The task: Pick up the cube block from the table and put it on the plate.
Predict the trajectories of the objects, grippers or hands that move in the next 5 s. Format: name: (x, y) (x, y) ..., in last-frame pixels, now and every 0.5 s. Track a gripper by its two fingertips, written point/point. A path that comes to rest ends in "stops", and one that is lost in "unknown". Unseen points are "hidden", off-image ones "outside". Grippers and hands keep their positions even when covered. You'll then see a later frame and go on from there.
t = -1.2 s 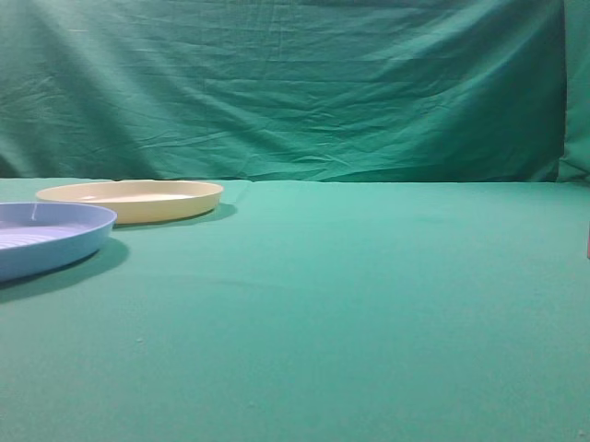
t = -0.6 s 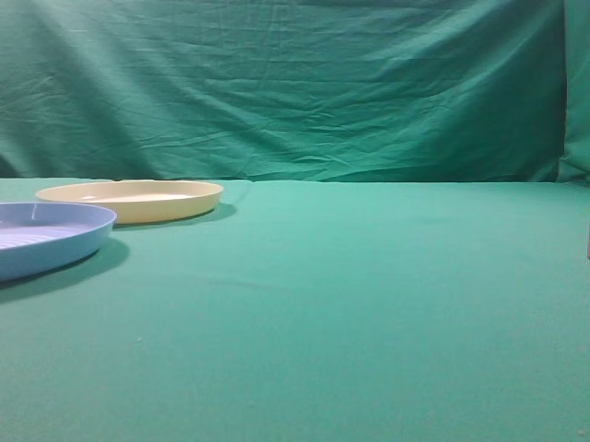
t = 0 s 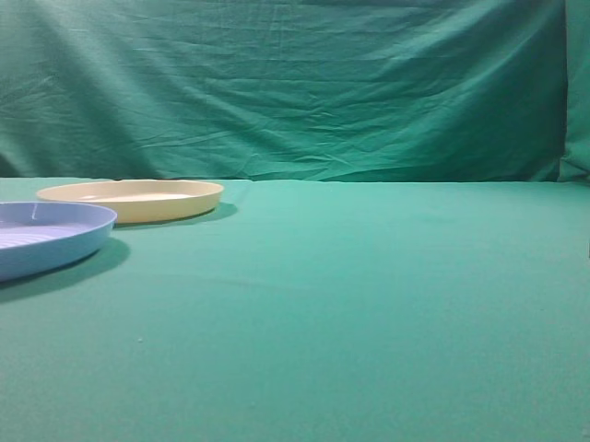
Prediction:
reddish-brown cube block: (588, 242) (588, 242) (588, 242) (588, 242) (588, 242) (572, 223) (455, 136) (210, 103) (145, 167) (145, 179) (145, 191)
robot's right gripper: outside outside outside outside (567, 203)/outside (575, 249)/outside (415, 118)/(436, 118) (182, 104)/(202, 104) (129, 157)/(149, 154) (112, 146)/(159, 140) outside

